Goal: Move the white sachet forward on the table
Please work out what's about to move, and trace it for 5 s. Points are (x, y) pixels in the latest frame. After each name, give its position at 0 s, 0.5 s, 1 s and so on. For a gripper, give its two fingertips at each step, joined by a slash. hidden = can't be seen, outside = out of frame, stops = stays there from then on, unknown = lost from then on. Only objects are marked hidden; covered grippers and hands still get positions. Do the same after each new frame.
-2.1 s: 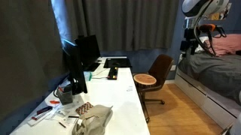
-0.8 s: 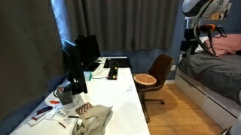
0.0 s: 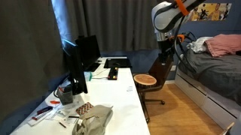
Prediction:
gripper: (172, 61)/(165, 67) (154, 70)/(149, 80) (146, 71)/(141, 81) (146, 71)/(141, 81) (141, 73)/(136, 82) (133, 79)/(128, 88) (129, 81)/(124, 90) (130, 82)/(126, 90) (131, 84)/(127, 91) (130, 88)/(128, 90) (130, 88)/(128, 90)

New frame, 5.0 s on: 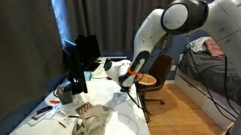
white sachet: (130, 89) (130, 89) (130, 89) (130, 89) (130, 89) (130, 89) (130, 89) (130, 89) (129, 88) (128, 88) (123, 85)
gripper: (130, 88)/(128, 90) (129, 89)/(129, 90) (127, 89)/(127, 89) (122, 85)/(122, 85) (125, 83)/(124, 84) (128, 82)/(125, 88) (128, 86)/(126, 89) (128, 87)/(126, 90) (128, 89)/(127, 90) (126, 88)/(126, 89) (122, 84)/(122, 85)

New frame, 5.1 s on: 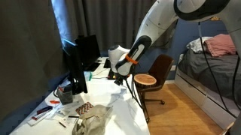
white sachet: (123, 84) (115, 83) (109, 82) (104, 84) (99, 87) (95, 90) (91, 94) (88, 97) stops
gripper: (121, 84)/(121, 85) (114, 82)/(114, 83) (107, 80)/(107, 81) (107, 81)/(107, 81) (100, 87)/(100, 88) (96, 88)/(97, 89) (93, 97)/(93, 97) (90, 99)/(90, 100) (90, 94)/(93, 100) (97, 83)/(98, 93) (106, 80)/(103, 89)

